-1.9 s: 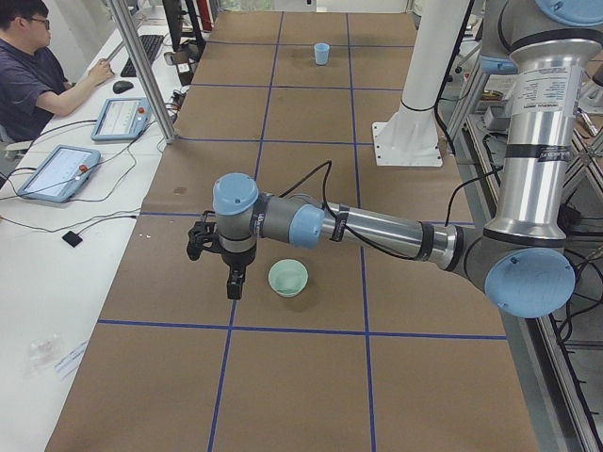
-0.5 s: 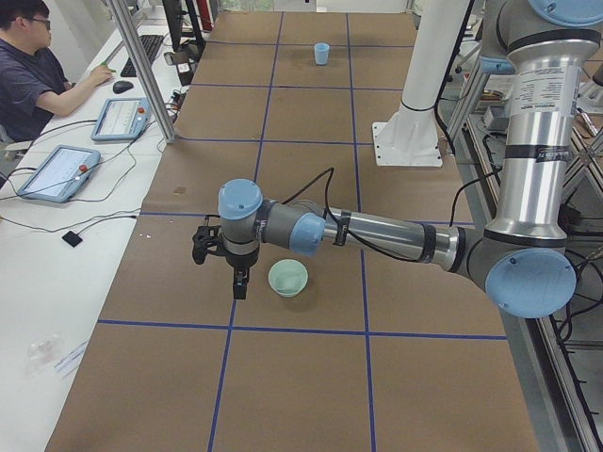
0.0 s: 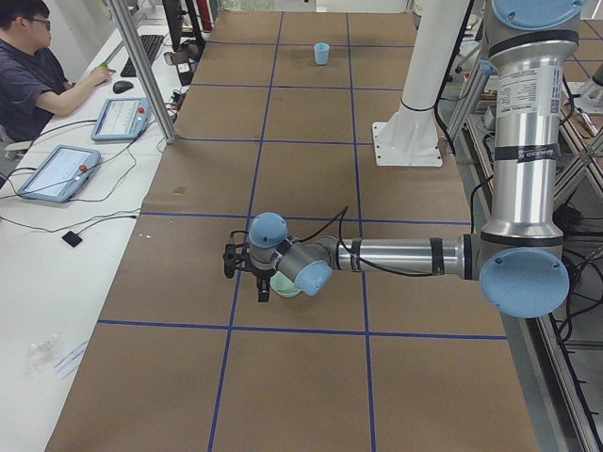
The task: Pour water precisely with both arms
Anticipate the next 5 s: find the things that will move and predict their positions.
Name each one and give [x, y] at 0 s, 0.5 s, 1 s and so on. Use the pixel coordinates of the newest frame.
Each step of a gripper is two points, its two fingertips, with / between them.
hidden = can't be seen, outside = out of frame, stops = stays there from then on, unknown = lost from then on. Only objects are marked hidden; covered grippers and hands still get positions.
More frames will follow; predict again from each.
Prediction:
pale green bowl: [287, 278] [287, 278] [287, 278] [287, 281] [275, 249] [258, 204] [262, 174] [271, 149] [277, 133] stops
robot's left gripper: [262, 296]/[262, 268] [278, 297]/[278, 270] [287, 309]/[288, 282] [289, 306]/[289, 295] [288, 287]/[288, 286] [264, 227]/[264, 226] [265, 154]/[265, 154] [282, 137]/[282, 136] [283, 141]/[282, 141] [283, 144]/[279, 135] [277, 133]/[270, 117]

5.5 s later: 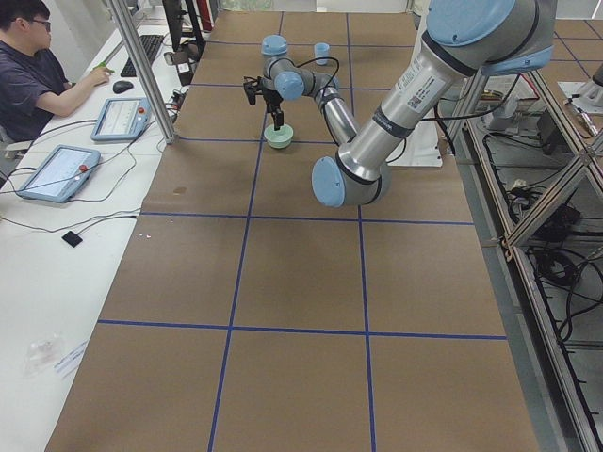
robot's right gripper: outside [322, 8]/outside [325, 12]/[332, 1] [325, 23]/[332, 12] [331, 35]/[338, 23] [335, 51]/[341, 39] [333, 56]/[340, 44] [332, 57]/[339, 46] [327, 57]/[335, 46] stops

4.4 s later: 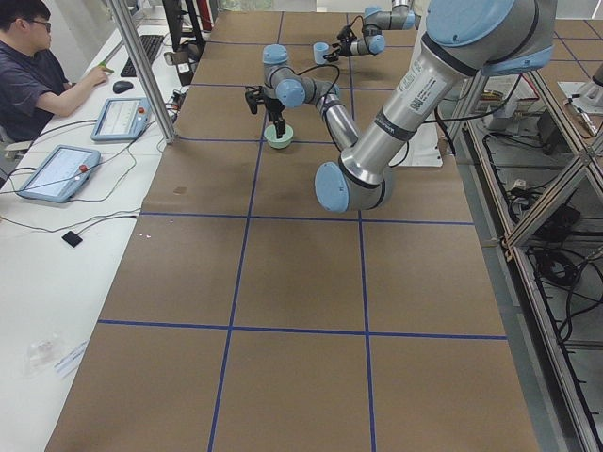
light blue cup: [321, 54] [321, 54] [321, 54] [321, 54] [319, 52] [317, 51] [312, 49] [301, 44] [289, 40] [286, 45] [285, 54]
robot's right gripper: [325, 57]/[334, 46] [323, 58]/[332, 47] [321, 59]/[330, 48] [319, 59]/[328, 48] [316, 59]/[324, 49] [313, 59]/[321, 50] [308, 56]/[314, 48] [297, 50]/[301, 41] [288, 49]/[288, 40] [280, 61]/[276, 52] [280, 76]/[273, 67]

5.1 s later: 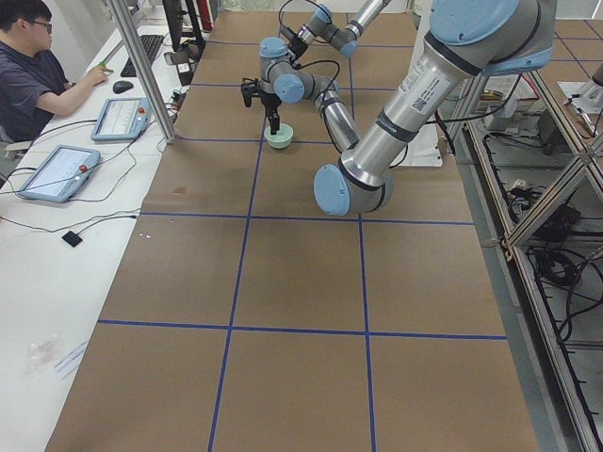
light blue cup: [285, 56] hidden hidden [289, 100] [289, 103] [290, 106] [291, 109] [290, 110] hidden hidden hidden
robot's left gripper: [274, 135]/[269, 118] [270, 158]/[269, 141] [266, 176]/[267, 158] [265, 183]/[266, 165] [263, 186]/[264, 169] stops
robot's right gripper: [281, 78]/[273, 70] [285, 94]/[276, 87] [292, 107]/[281, 100] [295, 116]/[285, 109] [296, 120]/[286, 112] [300, 122]/[290, 114] [303, 123]/[293, 116] [303, 124]/[293, 117] [300, 125]/[290, 119] stops

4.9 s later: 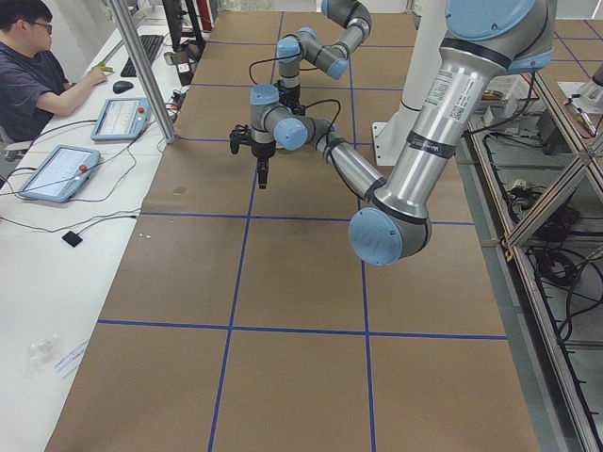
light blue cup: hidden hidden [284, 101] [281, 73] [282, 45] [298, 20] [306, 31] [313, 43] [319, 52] [323, 57] [326, 61]
robot's right gripper: [298, 125]/[288, 118] [297, 125]/[287, 118] [293, 116]/[284, 110] [281, 89]/[275, 82] [283, 58]/[282, 49] [296, 31]/[298, 23] [301, 36]/[304, 29] [311, 52]/[313, 44] [316, 63]/[319, 55] [319, 68]/[322, 60] [322, 72]/[324, 64]

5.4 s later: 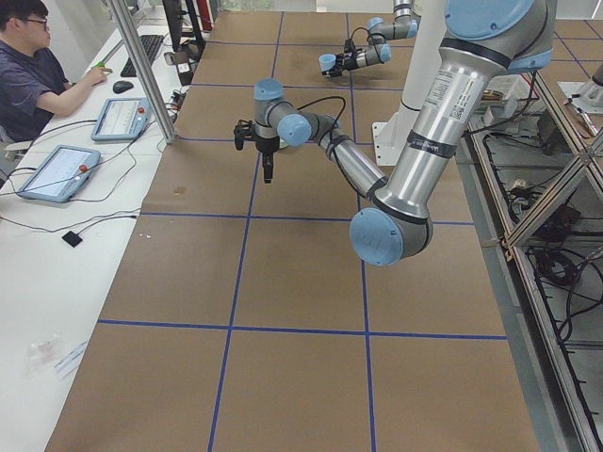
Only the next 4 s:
robot's right gripper: [323, 73]/[325, 65] [323, 73]/[325, 65] [324, 74]/[326, 63] [326, 76]/[328, 65] [330, 78]/[331, 67] [331, 77]/[332, 66] [329, 70]/[330, 59] [329, 65]/[329, 55] [328, 61]/[329, 51]

